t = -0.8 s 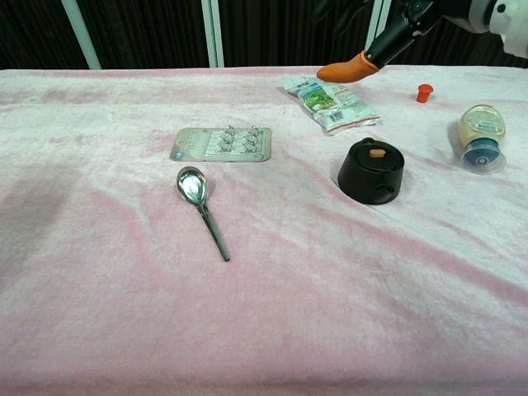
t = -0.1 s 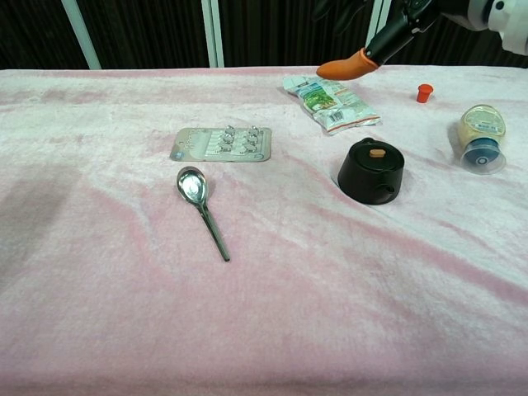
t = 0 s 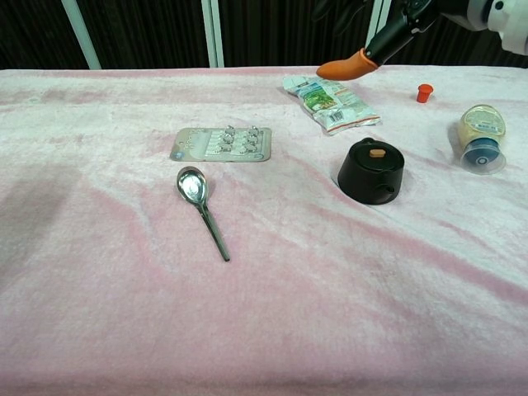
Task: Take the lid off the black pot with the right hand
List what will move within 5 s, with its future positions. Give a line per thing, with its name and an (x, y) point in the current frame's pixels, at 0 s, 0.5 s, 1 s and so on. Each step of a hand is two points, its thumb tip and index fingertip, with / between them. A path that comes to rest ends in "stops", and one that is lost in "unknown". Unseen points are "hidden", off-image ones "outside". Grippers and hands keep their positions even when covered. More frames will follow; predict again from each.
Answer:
black lid with wooden knob: (376, 156) (376, 156) (376, 156) (376, 156) (376, 156) (376, 156) (376, 156) (376, 156) (374, 157) (369, 149) (416, 146)
robot hand: (318, 73)/(314, 18) (332, 74)/(328, 22) (373, 100)/(357, 55) (396, 128)/(375, 94) (390, 148)/(378, 126) (385, 151)/(378, 134) (378, 158)/(373, 143) (376, 157)/(373, 148) (372, 156)/(370, 148) (368, 145)/(368, 139) (416, 141)/(414, 135)

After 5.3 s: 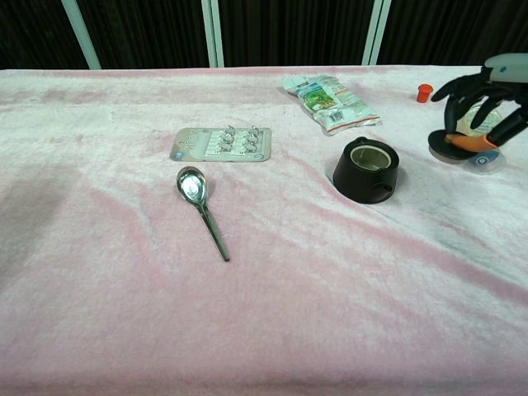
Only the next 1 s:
black lid with wooden knob: (452, 146) (452, 182) (449, 208)
robot hand: (452, 140)/(450, 134) (452, 179)/(450, 172) (457, 209)/(436, 173)

